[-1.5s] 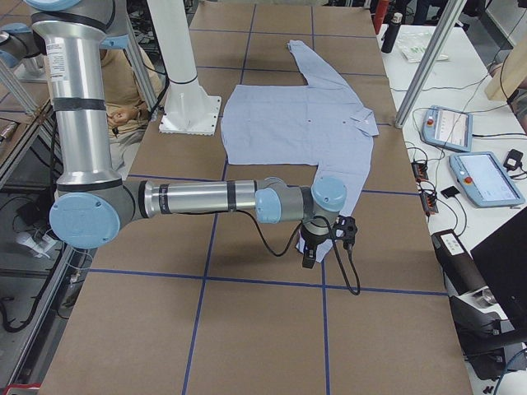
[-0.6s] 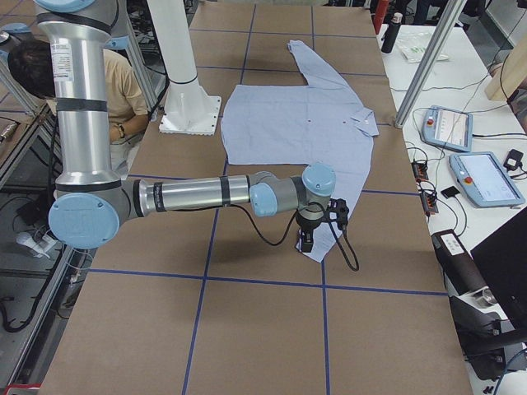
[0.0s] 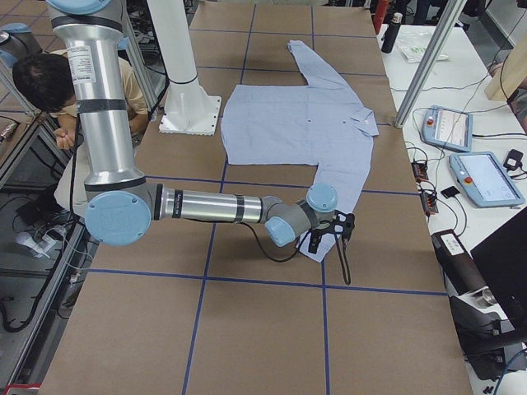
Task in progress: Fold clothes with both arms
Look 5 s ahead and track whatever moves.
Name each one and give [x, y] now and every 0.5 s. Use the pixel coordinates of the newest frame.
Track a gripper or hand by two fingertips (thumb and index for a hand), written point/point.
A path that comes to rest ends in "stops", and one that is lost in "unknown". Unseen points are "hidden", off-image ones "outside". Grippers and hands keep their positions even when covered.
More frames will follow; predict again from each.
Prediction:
hand on the left: [71, 141]/[68, 148] [71, 141]/[68, 148] [72, 141]/[69, 148] [72, 142]/[69, 148] [75, 140]/[72, 147] [77, 138]/[76, 145] [79, 137]/[79, 143] [82, 135]/[81, 141] [85, 134]/[84, 139] [88, 131]/[86, 138] [88, 130]/[86, 136]
robot's right gripper: [320, 225]/[314, 248] [308, 231]/[300, 251] [305, 233]/[296, 251] [306, 236]/[297, 252] [306, 239]/[298, 253] [304, 242]/[299, 252] [301, 247]/[301, 247] [310, 225]/[310, 225] [336, 175]/[336, 175] [336, 134]/[336, 134] [326, 105]/[326, 105]

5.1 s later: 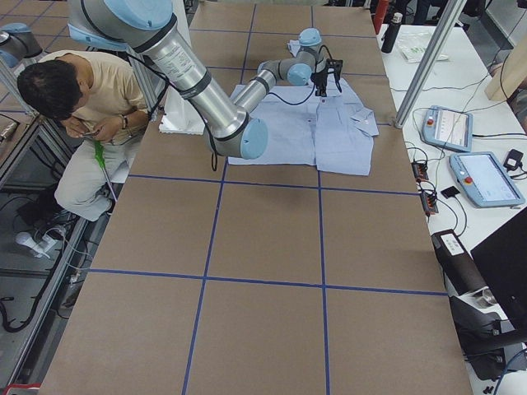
robot's left gripper: outside outside outside outside outside outside outside [309, 1]/[304, 8] [308, 5]/[303, 10] [311, 16]/[308, 20] [306, 30]/[305, 34]
robot's right gripper: [325, 99]/[325, 99] [320, 89]/[320, 89] [321, 86]/[321, 86] [323, 81]/[323, 82] [326, 81]/[326, 81] [328, 79]/[328, 80] [331, 75]/[327, 83] [331, 67]/[325, 82] [330, 72]/[323, 87] [332, 90]/[324, 106] [335, 102]/[328, 119]

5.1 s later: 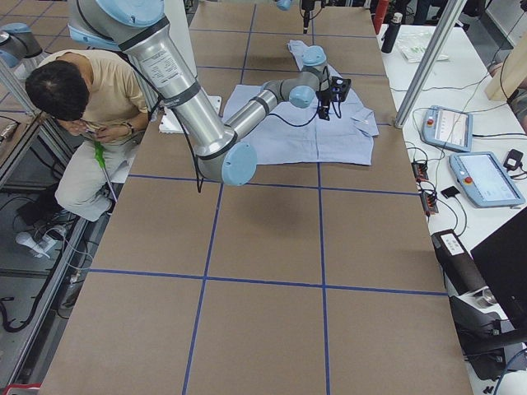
robot's left gripper: [304, 31]/[304, 35] [301, 36]/[301, 39] [301, 41]/[300, 44] [300, 43]/[300, 45] [301, 44]/[301, 44] [314, 42]/[314, 42] [320, 57]/[320, 57] [328, 81]/[328, 81] [328, 101]/[328, 101] [325, 106]/[325, 106] [323, 107]/[329, 106]
robot's right gripper: [335, 103]/[328, 120] [335, 103]/[327, 120] [334, 105]/[327, 122] [334, 105]/[326, 122] [333, 105]/[326, 122] [335, 115]/[328, 132] [337, 139]/[331, 157] [332, 169]/[328, 189] [330, 181]/[327, 202] stops

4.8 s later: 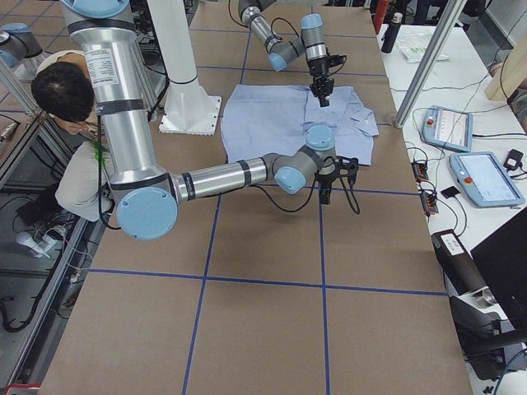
robot's left gripper: [325, 107]/[326, 107] [319, 99]/[330, 95] [309, 76]/[317, 71] [306, 67]/[310, 62] [305, 68]/[310, 63] [305, 69]/[310, 64] [305, 69]/[310, 64] [306, 69]/[310, 64] [306, 69]/[310, 64] [306, 69]/[310, 64] [299, 69]/[304, 65]
robot's right gripper: [331, 181]/[327, 202] [325, 162]/[317, 182] [296, 136]/[285, 153] [258, 126]/[245, 139] [243, 145]/[230, 157] [240, 153]/[227, 164] [239, 155]/[227, 166] [238, 156]/[226, 166] [236, 159]/[229, 165] [233, 161]/[233, 161] [233, 157]/[233, 157]

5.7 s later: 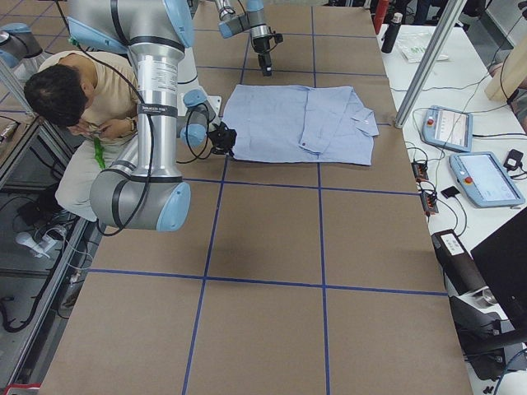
robot's left gripper: [268, 77]/[271, 77] [252, 76]/[256, 78] [242, 81]/[247, 85] [241, 82]/[245, 87] [239, 83]/[243, 89] [239, 84]/[243, 89] [238, 84]/[242, 89] [237, 85]/[241, 89] [237, 87]/[239, 89] [238, 86]/[238, 86] [238, 80]/[238, 80]

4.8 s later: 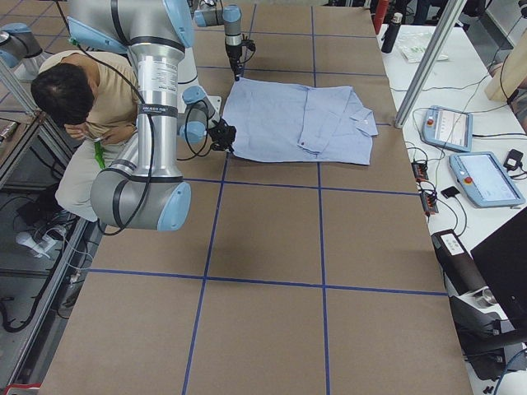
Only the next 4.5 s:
light blue long-sleeved shirt: [297, 123] [295, 120] [293, 117] [299, 117] [306, 118] [312, 119] [316, 119] [320, 120] [324, 120] [327, 120]
hand on the right: [104, 134]/[102, 142] [98, 131]/[97, 139] [91, 127]/[91, 135] stops
robot's left gripper: [238, 82]/[238, 82] [237, 74]/[237, 74] [236, 72]/[237, 72] [259, 63]/[259, 63] [272, 56]/[272, 56] [279, 50]/[279, 50] [283, 48]/[283, 48] [302, 53]/[302, 53] [321, 60]/[321, 60] [332, 67]/[332, 67]
robot's right gripper: [232, 152]/[232, 152] [228, 142]/[228, 142] [226, 136]/[226, 136] [242, 130]/[242, 131] [260, 127]/[260, 127] [275, 120]/[274, 121] [286, 118]/[286, 119] [307, 117]/[307, 118] [328, 124]/[328, 124] [340, 141]/[340, 141]

